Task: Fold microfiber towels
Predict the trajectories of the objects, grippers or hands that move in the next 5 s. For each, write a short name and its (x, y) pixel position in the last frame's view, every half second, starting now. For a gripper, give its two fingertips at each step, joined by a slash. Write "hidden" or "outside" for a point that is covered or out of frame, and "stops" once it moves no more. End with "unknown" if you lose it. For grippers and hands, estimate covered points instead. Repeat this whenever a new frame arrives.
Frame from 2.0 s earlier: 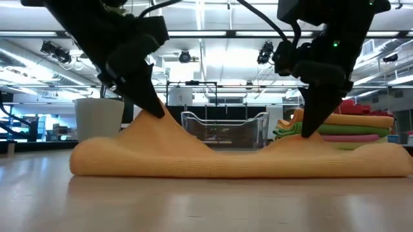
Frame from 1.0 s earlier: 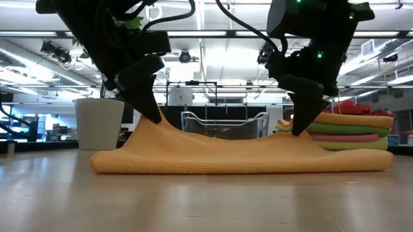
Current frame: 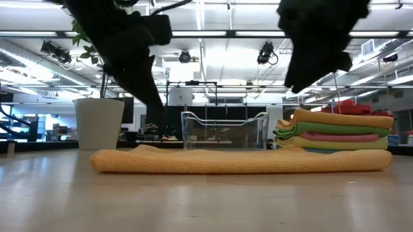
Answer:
orange microfiber towel: (240, 160) (215, 164) (191, 168) (171, 171) (168, 173) (172, 176) (183, 177) (182, 177) (181, 177) (179, 176) (175, 150)
robot's left gripper: (161, 109)/(165, 109) (155, 149)/(155, 149) (85, 172)/(85, 172) (141, 57)/(141, 57) (77, 160)/(76, 160) (49, 94)/(48, 93) (65, 125)/(9, 131) (62, 174)/outside (51, 181)/(4, 193) (48, 188)/outside (23, 213)/(17, 214)
robot's right gripper: (287, 86)/(294, 92) (326, 161)/(326, 161) (274, 156)/(274, 156) (250, 114)/(250, 114) (207, 114)/(207, 114) (327, 129)/(327, 129) (344, 48)/(320, 64) (353, 131)/(299, 137) (344, 180)/(299, 166) (368, 212)/(323, 189) (343, 200)/(341, 199)

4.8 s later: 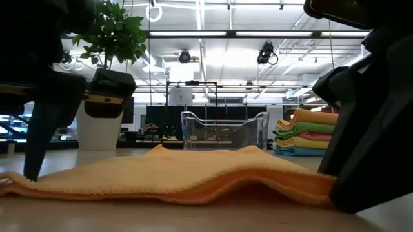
orange microfiber towel: (176, 175) (174, 113) (187, 148) (193, 151) stops
robot's left gripper: (35, 213)/outside outside (132, 124)/(132, 124) (144, 133)/(144, 133) (146, 134)/(146, 134) (149, 135)/(150, 134) (160, 122)/(163, 121) (174, 138)/(172, 140) (176, 146)/(174, 147) (187, 135)/(186, 137) (178, 153)/(176, 156)
robot's right gripper: (352, 213)/(332, 201) (328, 75)/(327, 76) (249, 114)/(249, 114) (245, 138)/(245, 138) (234, 119)/(239, 121) (259, 122)/(260, 122) (256, 126)/(256, 126) (254, 140)/(254, 140) (257, 142)/(257, 143) (260, 145)/(260, 145) (261, 146)/(261, 146)

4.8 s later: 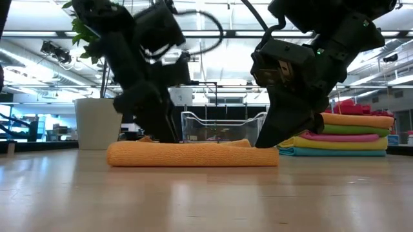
orange microfiber towel: (192, 153) (192, 154) (190, 153) (187, 148) (179, 150) (174, 151) (177, 151) stops
robot's left gripper: (180, 145)/(177, 147) (183, 146)/(181, 148) (178, 150)/(179, 153) (176, 123)/(176, 124) (166, 129)/(167, 130) (163, 129)/(165, 128) (151, 142)/(151, 142) (44, 104)/(32, 98) outside outside outside
robot's right gripper: (260, 145)/(260, 145) (260, 146)/(261, 146) (263, 154)/(263, 154) (251, 127)/(251, 127) (228, 121)/(228, 121) (225, 141)/(225, 141) (228, 140)/(228, 140) (224, 71)/(224, 71) (238, 84)/(238, 84) (239, 82)/(239, 82) (252, 65)/(252, 65)

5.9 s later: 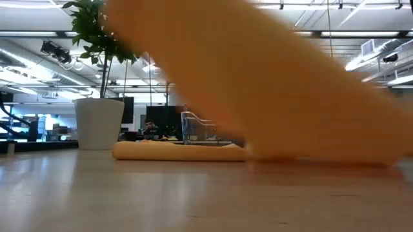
orange microfiber towel: (265, 84) (218, 137) (202, 159) (206, 161) (210, 186) (210, 186) (210, 186) (210, 186) (210, 185) (215, 137) (242, 144)
robot's left gripper: outside (49, 98)/(48, 97) outside outside outside outside outside outside outside outside outside
robot's right gripper: outside (332, 82)/(333, 84) (302, 108)/(303, 110) (319, 161)/(319, 161) (261, 77)/(263, 81) (230, 121)/(240, 132) (241, 77)/(250, 101) (140, 140)/(166, 159) (137, 150)/(145, 155) (218, 21)/(219, 23) (289, 50)/(290, 52)

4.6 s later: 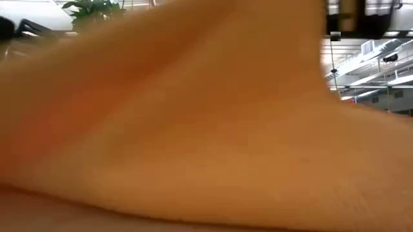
orange microfiber towel: (216, 126) (248, 148) (248, 148) (248, 148) (240, 113) (277, 75) (260, 42) (263, 69) (274, 110) (285, 152) (274, 160)
robot's left gripper: outside outside outside outside outside outside outside outside outside (210, 97)/(211, 97) (185, 112)/(186, 112)
robot's right gripper: outside/(258, 0) (283, 54)/(284, 55) (283, 54)/(284, 55) (283, 54)/(284, 56) (300, 14)/(301, 16) outside outside outside outside outside outside

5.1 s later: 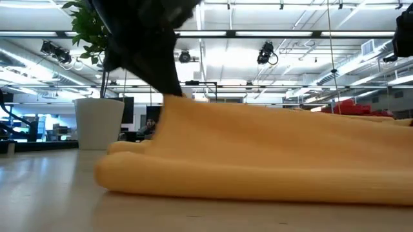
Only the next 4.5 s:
orange microfiber towel: (271, 160) (266, 166) (263, 170) (252, 175) (227, 185) (215, 188) (210, 187) (230, 187) (255, 186) (281, 186)
robot's left gripper: (181, 102)/(181, 102) (174, 109)/(176, 109) (188, 85)/(195, 78) (147, 197)/(148, 196) (48, 230)/(47, 230) (153, 129)/(153, 129) (135, 177)/(136, 177) (128, 142)/(129, 142) (118, 179)/(118, 179) (196, 80)/(196, 78)
robot's right gripper: outside (384, 144)/(384, 144) (369, 142)/(375, 145) (356, 132)/(357, 133) (333, 159)/(334, 159) (391, 62)/(391, 62) outside outside outside (400, 48)/(399, 48)

